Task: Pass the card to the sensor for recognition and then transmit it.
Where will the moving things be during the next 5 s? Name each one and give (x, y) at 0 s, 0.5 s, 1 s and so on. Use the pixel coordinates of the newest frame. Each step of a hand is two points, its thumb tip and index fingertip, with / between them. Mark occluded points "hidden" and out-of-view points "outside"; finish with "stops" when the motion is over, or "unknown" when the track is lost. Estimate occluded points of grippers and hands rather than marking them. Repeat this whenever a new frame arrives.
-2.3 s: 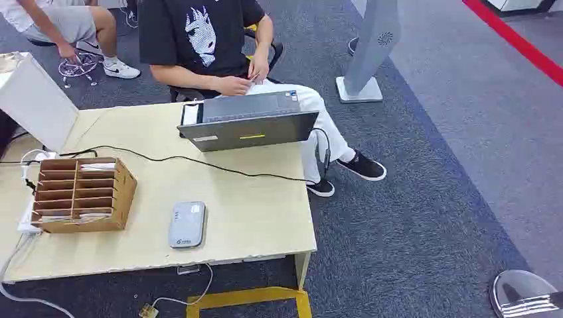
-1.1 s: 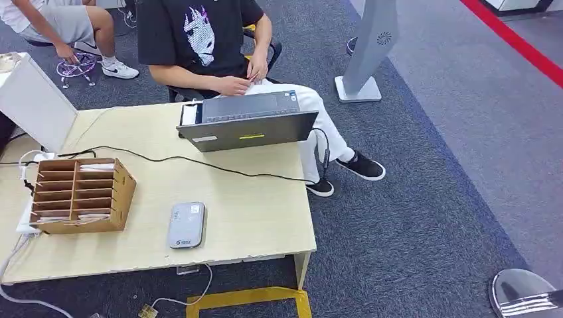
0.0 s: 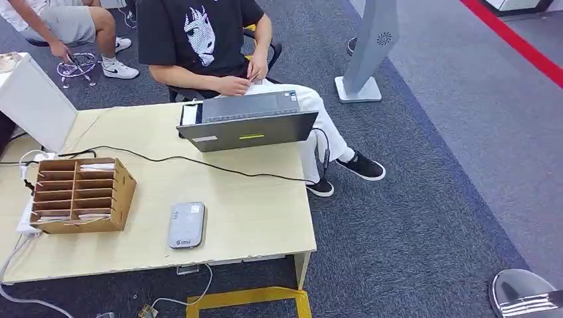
beige printed card: (250, 81) (250, 81) (231, 69) (161, 68) (93, 114) (81, 165) (72, 179) (64, 185) (63, 187) (123, 190) (163, 198)
robot hand: outside (134, 303)/(70, 301) (96, 287)/(25, 290) (64, 251)/(0, 266) (66, 215)/(5, 223) (82, 197)/(17, 178) (75, 194)/(28, 177) (62, 195)/(38, 188) (58, 196)/(45, 193) (118, 197)/(107, 190) (157, 203)/(149, 193)
human hand on the left: (249, 81)/(249, 87) (249, 80)/(248, 86) (226, 66)/(225, 68) (152, 62)/(152, 58) (90, 104)/(89, 100) (85, 151)/(79, 150) (84, 160)/(76, 163) (83, 160)/(74, 166) (133, 126)/(130, 133) (174, 113)/(173, 120) (179, 119)/(177, 127)
bystander's hand: (70, 54)/(69, 62) (71, 50)/(70, 58) (66, 51)/(63, 59) (51, 50)/(46, 58) (38, 36)/(34, 44) (27, 16)/(28, 23) (27, 10)/(28, 17) (30, 7)/(31, 14) (33, 7)/(33, 15) (41, 22)/(39, 32) (48, 36)/(46, 45)

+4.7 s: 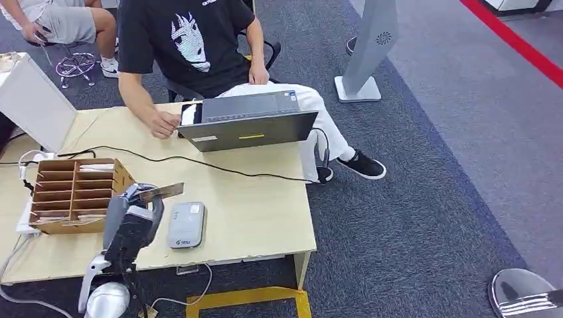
beige printed card: (162, 191) (163, 202) (165, 212) (166, 222) (113, 176) (81, 165) (66, 163) (90, 147) (150, 132) (173, 127) (173, 129)
robot hand: (157, 198)/(148, 187) (158, 206)/(150, 196) (159, 215)/(152, 206) (161, 223)/(154, 215) (107, 181)/(98, 175) (74, 173)/(65, 168) (66, 175)/(56, 165) (88, 190)/(61, 167) (119, 231)/(72, 188) outside outside
human hand on the left: (179, 119)/(177, 127) (179, 120)/(177, 127) (179, 121)/(177, 128) (179, 122)/(177, 129) (141, 125)/(145, 135) (78, 160)/(93, 169) (68, 158)/(75, 170) (91, 144)/(93, 157) (150, 129)/(147, 140) (173, 124)/(169, 134) (173, 126)/(169, 136)
bystander's hand: (45, 32)/(42, 42) (50, 38)/(48, 47) (56, 43)/(53, 52) (62, 48)/(59, 57) (62, 47)/(59, 55) (62, 47)/(60, 56) (66, 48)/(63, 56) stops

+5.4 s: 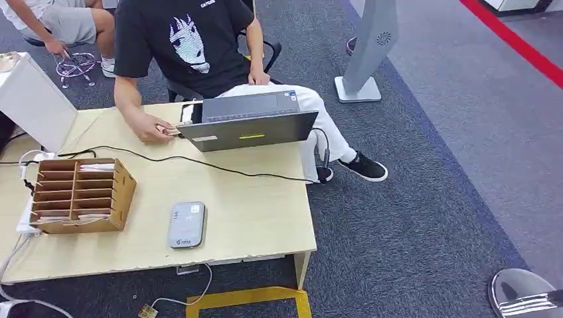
robot hand: outside (72, 272)/(15, 242) (97, 259)/(50, 222) (86, 262)/(51, 220) (74, 264)/(45, 221) (69, 256)/(39, 211) (72, 247)/(42, 203) (74, 244)/(44, 200) (78, 241)/(46, 197) (84, 236)/(51, 194) (89, 234)/(56, 193)
human hand on the left: (172, 127)/(169, 137) (172, 128)/(169, 138) (172, 128)/(170, 138) (172, 128)/(170, 138) (172, 128)/(170, 138) (172, 128)/(170, 138) (172, 128)/(170, 138) (171, 128)/(169, 138) (142, 131)/(137, 140) (132, 136)/(130, 143) (139, 138)/(139, 146)
bystander's hand: (68, 49)/(66, 57) (85, 23)/(85, 31) (91, 3)/(90, 8) outside outside outside outside outside outside outside outside

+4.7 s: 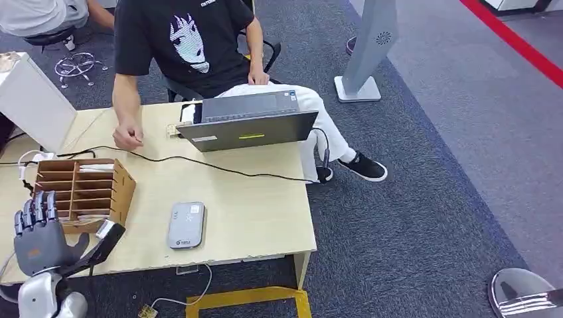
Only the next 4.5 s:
beige printed card: (55, 219) (55, 219) (58, 219) (66, 218) (80, 213) (69, 172) (67, 172) (71, 169) (109, 155) (100, 154)
robot hand: (85, 234)/(52, 192) (91, 234)/(59, 192) (83, 229)/(66, 207) (76, 223)/(70, 213) (74, 214)/(68, 206) (55, 182)/(53, 167) (52, 183)/(50, 168) (57, 178)/(55, 163) (94, 162)/(94, 148) (85, 162)/(84, 147)
human hand on the left: (139, 138)/(139, 145) (139, 139)/(139, 146) (140, 139)/(140, 146) (140, 139)/(140, 146) (142, 139)/(141, 146) (141, 136)/(142, 142) (88, 134)/(79, 147) (69, 154)/(70, 162) (109, 141)/(115, 150) (109, 138)/(117, 148)

